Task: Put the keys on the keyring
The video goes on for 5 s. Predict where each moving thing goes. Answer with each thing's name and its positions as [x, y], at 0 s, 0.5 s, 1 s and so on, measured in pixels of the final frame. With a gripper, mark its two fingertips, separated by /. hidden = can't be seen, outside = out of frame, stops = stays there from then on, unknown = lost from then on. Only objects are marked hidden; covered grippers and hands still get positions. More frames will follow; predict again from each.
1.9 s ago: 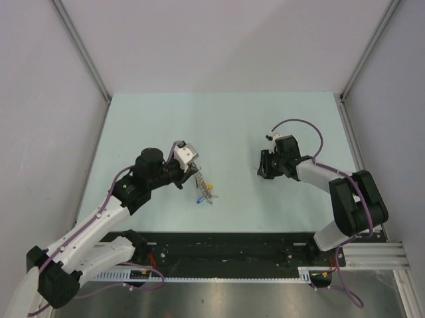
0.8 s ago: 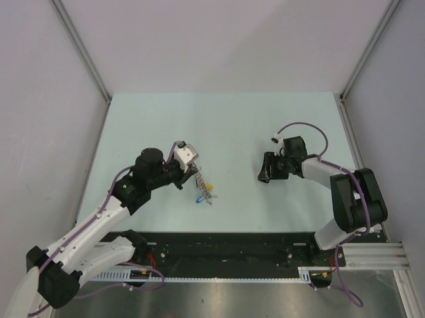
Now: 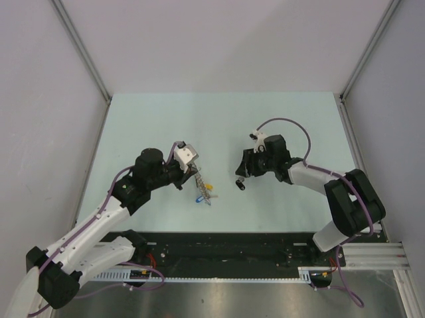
large metal keyring with blue and yellow tags: [203, 186] [203, 186] [203, 186] [202, 186] [199, 186] [199, 186] [199, 186] [200, 187] [206, 191] [212, 192] [215, 193]
key with black tag: [240, 184] [240, 184] [243, 184] [243, 184] [244, 185] [244, 185] [244, 185] [239, 173] [237, 176] [230, 180] [226, 182]
robot's left gripper: [197, 170]/[197, 170] [197, 170]/[197, 170] [197, 170]/[197, 170] [195, 170]/[195, 170] [192, 169]/[192, 169] [192, 169]/[192, 169] [192, 169]/[192, 169] [193, 170]/[193, 170] [201, 174]/[201, 174] [210, 176]/[210, 176] [213, 182]/[213, 182]
robot's right gripper: [236, 172]/[245, 170] [235, 173]/[243, 172] [242, 186]/[249, 184] [238, 175]/[242, 171] [241, 182]/[243, 180] [239, 182]/[241, 180] [240, 181]/[240, 181] [240, 172]/[240, 172] [234, 172]/[234, 172] [228, 175]/[228, 175] [224, 180]/[224, 180]

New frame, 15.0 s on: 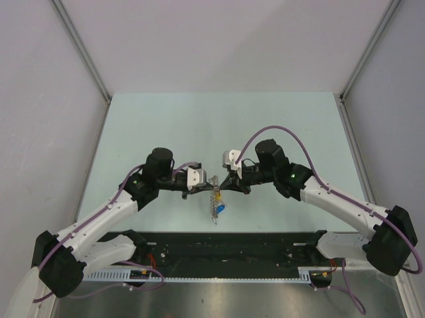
robot's left gripper: [214, 188]/[214, 188] [214, 189]/[214, 189] [214, 188]/[214, 188] [212, 186]/[212, 186] [213, 180]/[213, 180] [214, 178]/[214, 178] [214, 178]/[214, 178] [215, 178]/[215, 178] [215, 178]/[215, 178] [211, 171]/[214, 179] [219, 182]/[219, 189]
robot's right gripper: [220, 188]/[220, 188] [217, 189]/[217, 189] [216, 189]/[216, 189] [217, 187]/[217, 187] [217, 183]/[217, 183] [218, 184]/[219, 182] [218, 184]/[219, 180] [217, 182]/[218, 179] [218, 181]/[218, 181] [223, 184]/[223, 184] [224, 185]/[224, 185]

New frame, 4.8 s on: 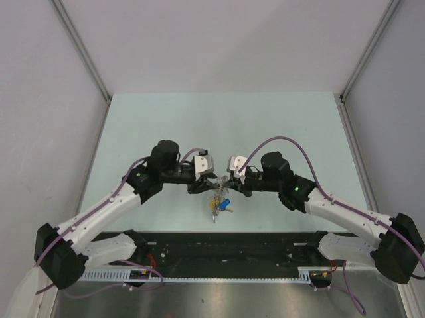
robot's left gripper: [217, 178]/[218, 187] [220, 186]/[220, 192] [221, 188]/[221, 188] [219, 186]/[219, 186] [218, 182]/[218, 182] [217, 180]/[217, 180] [216, 175]/[216, 175] [210, 172]/[212, 173] [205, 158]/[212, 170] [215, 175]/[214, 188] [219, 184]/[217, 190]

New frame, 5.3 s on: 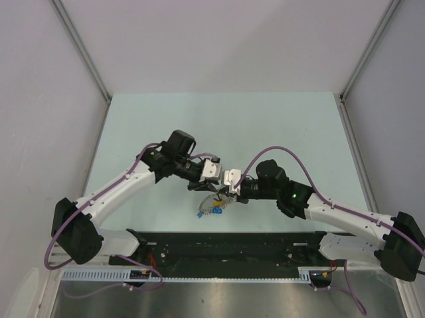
large metal keyring with blue and yellow tags: [215, 202] [216, 203] [213, 188] [211, 194] [211, 195] [211, 198] [211, 199] [211, 198] [212, 197] [226, 174] [234, 156]
key with black tag: [219, 195] [220, 195] [215, 184] [212, 187] [213, 191] [214, 193] [214, 193] [215, 193] [217, 191] [228, 165] [235, 145]
robot's left gripper: [219, 186]/[218, 191] [216, 190]/[215, 198] [204, 182]/[209, 192] [201, 177]/[208, 189] [206, 175]/[211, 191] [212, 180]/[213, 195] [213, 187]/[213, 195] [214, 187]/[214, 192] [213, 184]/[214, 188] [197, 154]/[210, 172] [150, 142]/[174, 145]
robot's right gripper: [218, 191]/[218, 191] [220, 190]/[220, 190] [214, 178]/[214, 178] [210, 180]/[210, 180] [211, 185]/[211, 185] [211, 187]/[211, 187] [211, 188]/[211, 188] [213, 188]/[213, 188] [214, 187]/[214, 187] [226, 165]/[226, 165] [239, 137]/[239, 137]

